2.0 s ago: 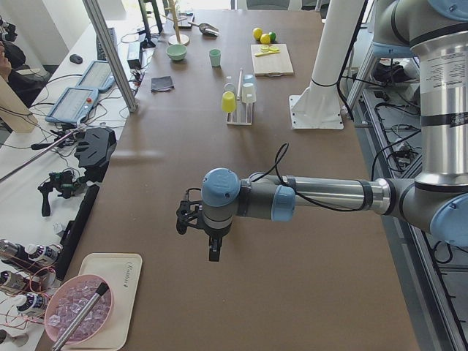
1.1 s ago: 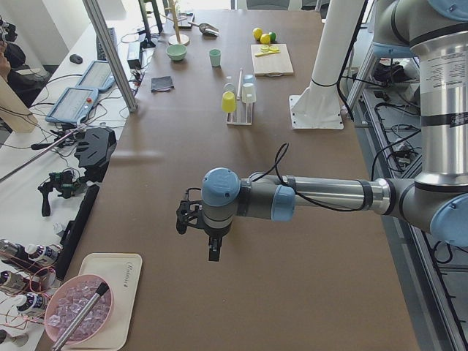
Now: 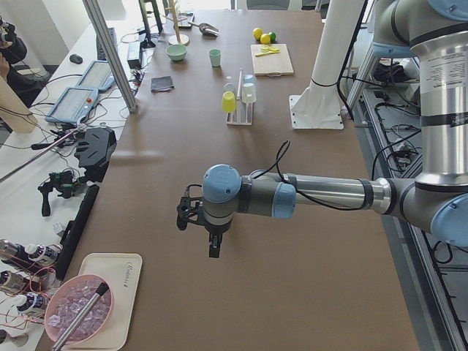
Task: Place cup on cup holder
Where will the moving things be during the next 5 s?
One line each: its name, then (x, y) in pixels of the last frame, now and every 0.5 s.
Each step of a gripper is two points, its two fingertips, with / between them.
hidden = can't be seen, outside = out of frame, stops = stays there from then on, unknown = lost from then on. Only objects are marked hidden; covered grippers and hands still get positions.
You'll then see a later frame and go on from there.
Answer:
robot's left gripper: (214, 252)/(217, 225) (215, 251)/(218, 224) (215, 251)/(218, 224) (215, 251)/(218, 224) (216, 250)/(218, 223) (209, 238)/(211, 212) (191, 201)/(195, 181) (193, 190)/(200, 173) (190, 199)/(197, 182) (192, 199)/(199, 182) (199, 202)/(206, 186)
robot's right gripper: outside outside (231, 8)/(228, 0) (228, 19)/(224, 11) (226, 28)/(220, 19) (224, 33)/(216, 25) (215, 42)/(206, 34) (214, 54)/(204, 47) (214, 62)/(203, 55) (215, 64)/(203, 60) (217, 65)/(205, 61)

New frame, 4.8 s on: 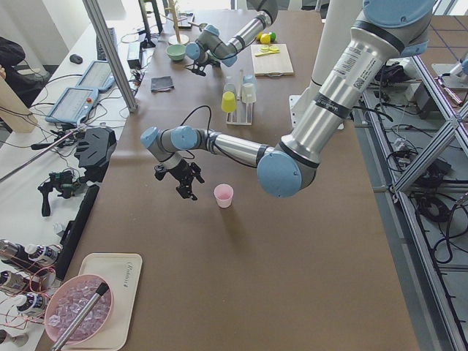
pink cup: (224, 196) (224, 196) (224, 196) (224, 196) (224, 196) (224, 196) (224, 196) (224, 193) (224, 189) (212, 185) (197, 182)
green cup: (215, 58) hidden hidden hidden hidden hidden (214, 50) (214, 44) (213, 37) (215, 34) (217, 32)
robot's left gripper: (196, 200)/(203, 184) (203, 203)/(209, 188) (208, 205)/(215, 189) (214, 207)/(220, 190) (217, 210)/(222, 192) (219, 209)/(223, 191) (221, 210)/(225, 193) (223, 208)/(226, 195) (225, 201)/(227, 188) (212, 195)/(216, 181) (190, 193)/(199, 181)
robot's right gripper: (216, 65)/(204, 61) (218, 63)/(205, 60) (219, 62)/(207, 59) (221, 62)/(209, 59) (222, 61)/(210, 59) (220, 60)/(211, 58) (217, 54)/(208, 52) (216, 52)/(207, 50) (217, 46)/(208, 42) (219, 46)/(210, 43) (221, 42)/(212, 39)

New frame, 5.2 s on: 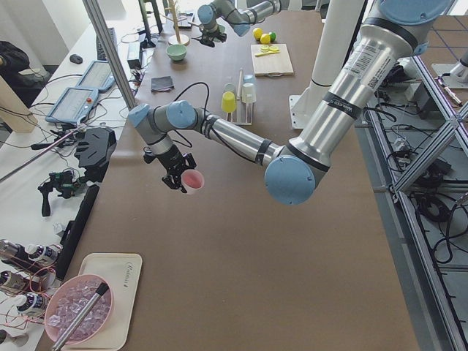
pink cup: (192, 181) (177, 186) (167, 178) (163, 148) (168, 120) (184, 94) (201, 80) (218, 77) (236, 74) (247, 76) (249, 79)
green cup: (218, 31) (218, 29) (217, 28) (215, 30) (216, 27) (219, 18) (220, 21) (221, 35) (221, 48) (223, 60) (225, 68)
robot's left gripper: (181, 192)/(192, 181) (162, 193)/(175, 185) (150, 184)/(163, 176) (147, 147)/(159, 140) (159, 112)/(171, 105) (177, 92)/(190, 87) (194, 81)/(205, 74) (218, 75)/(228, 67) (235, 73)/(245, 65) (245, 79)/(255, 71) (242, 82)/(251, 74)
robot's right gripper: (222, 41)/(213, 39) (224, 38)/(215, 36) (220, 39)/(211, 36) (218, 39)/(209, 37) (224, 32)/(214, 31) (224, 21)/(213, 20) (224, 25)/(212, 23) (227, 39)/(216, 37) (222, 54)/(211, 53) (223, 66)/(213, 63) (225, 72)/(215, 69)

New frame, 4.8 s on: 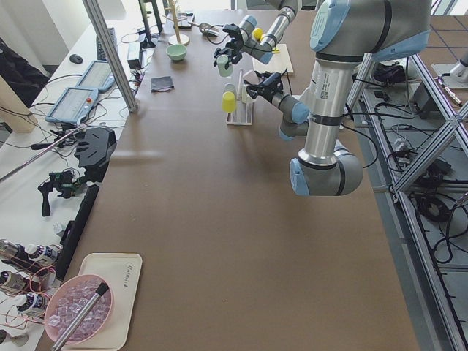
pink cup: (251, 79) (247, 79) (245, 81) (244, 84) (243, 87) (245, 93) (246, 99) (247, 103) stops
green cup: (224, 66) (227, 71) (228, 72) (229, 74) (230, 76) (229, 77) stops
robot's left gripper: (243, 82)/(253, 73) (240, 81)/(249, 73) (236, 83)/(245, 75) (235, 85)/(244, 77) (236, 88)/(245, 80) (235, 91)/(248, 81) (225, 75)/(239, 64) (197, 68)/(212, 61) (168, 104)/(185, 94) (146, 152)/(160, 137) (152, 200)/(163, 183)
robot's right gripper: (225, 69)/(214, 66) (226, 74)/(216, 71) (228, 76)/(218, 73) (229, 77)/(219, 74) (232, 76)/(218, 72) (233, 75)/(218, 71) (236, 75)/(220, 71) (247, 78)/(232, 74) (247, 77)/(233, 71) (234, 60)/(224, 53) (234, 46)/(228, 40)

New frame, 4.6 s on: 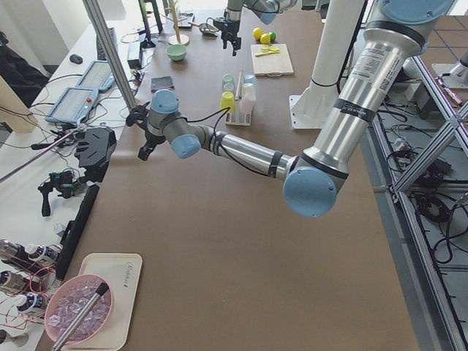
robot's left gripper: (145, 161)/(158, 146) (157, 212)/(167, 194) (184, 248)/(191, 226) (198, 257)/(202, 234) (209, 260)/(209, 233) (218, 261)/(218, 233) (217, 268)/(217, 240) (211, 264)/(212, 237) (204, 259)/(206, 232) stops
robot's right gripper: (233, 55)/(224, 49) (232, 42)/(227, 35) (229, 20)/(230, 12) (232, 10)/(237, 3) (236, 7)/(239, 1) (239, 8)/(241, 2) stops

